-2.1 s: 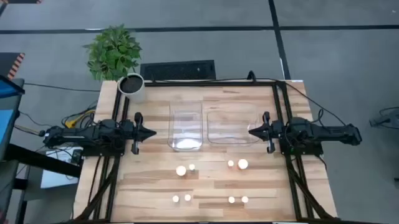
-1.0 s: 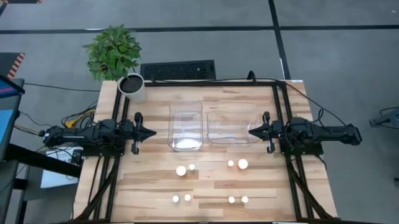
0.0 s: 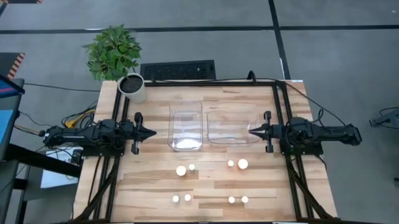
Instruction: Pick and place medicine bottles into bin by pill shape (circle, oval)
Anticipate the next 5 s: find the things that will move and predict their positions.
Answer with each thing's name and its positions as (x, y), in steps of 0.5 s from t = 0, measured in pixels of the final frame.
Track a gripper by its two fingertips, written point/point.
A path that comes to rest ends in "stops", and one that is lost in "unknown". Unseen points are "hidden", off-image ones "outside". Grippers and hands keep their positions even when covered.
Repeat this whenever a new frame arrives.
robot's left gripper: (157, 133)/(157, 133) (157, 133)/(157, 133) (157, 132)/(157, 132) (151, 127)/(150, 130) (139, 120)/(133, 130) (149, 120)/(143, 131) (151, 119)/(146, 130) (151, 120)/(146, 131) (151, 123)/(146, 134) stops
robot's right gripper: (248, 133)/(248, 131) (249, 132)/(248, 130) (249, 132)/(248, 130) (256, 124)/(255, 118) (258, 125)/(258, 115) (258, 142)/(259, 133) (255, 160)/(256, 150) (247, 167)/(248, 156) (241, 169)/(243, 157) stops

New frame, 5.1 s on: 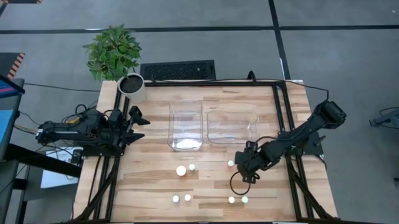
large orange pill bottle with white cap: hidden hidden hidden (241, 148) (230, 132) (222, 123) (220, 125) stops
robot's right gripper: (242, 169)/(243, 157) (242, 168)/(243, 158) (242, 167)/(243, 158) (247, 161)/(248, 151) (233, 129)/(235, 120) (220, 127)/(221, 119) (219, 128)/(220, 120) (219, 129)/(220, 120) (222, 128)/(224, 117) (240, 132)/(243, 120) (237, 158)/(239, 146)

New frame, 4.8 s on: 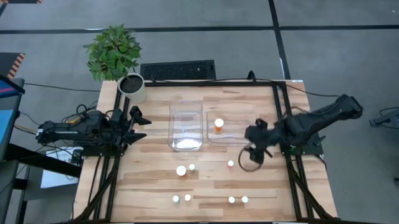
robot's right gripper: (243, 150)/(246, 138) (230, 163)/(232, 150) (230, 165)/(231, 152) (229, 167)/(230, 154) (228, 168)/(229, 156) (229, 168)/(230, 157) (229, 169)/(229, 159) (229, 167)/(230, 160) (229, 166)/(230, 161) (224, 160)/(224, 155) (207, 126)/(207, 121)

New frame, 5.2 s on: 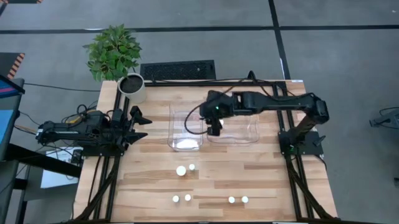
robot's right gripper: (199, 119)/(199, 113) (184, 115)/(185, 110) (180, 119)/(180, 114) (182, 120)/(182, 116) (181, 120)/(182, 115) (181, 120)/(182, 112) (206, 116)/(206, 108) (253, 135)/(256, 127) (250, 171)/(251, 162) (233, 190)/(233, 179) (229, 204)/(228, 193)

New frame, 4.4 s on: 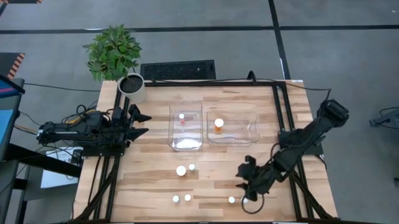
robot's right gripper: (235, 187)/(236, 177) (230, 202)/(229, 191) (230, 204)/(229, 193) (230, 205)/(230, 194) (230, 206)/(230, 195) (230, 207)/(230, 196) (230, 206)/(229, 195) (230, 206)/(229, 195) (231, 203)/(230, 194) stops

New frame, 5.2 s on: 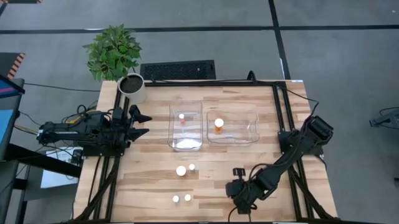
robot's right gripper: (232, 195)/(231, 190) (233, 159)/(233, 153) (230, 126)/(231, 120) (231, 124)/(232, 119) (229, 127)/(230, 122) (229, 128)/(230, 123) (229, 127)/(229, 122) (228, 127)/(228, 122) (228, 127)/(229, 122) (228, 127)/(229, 121) (226, 126)/(228, 118)

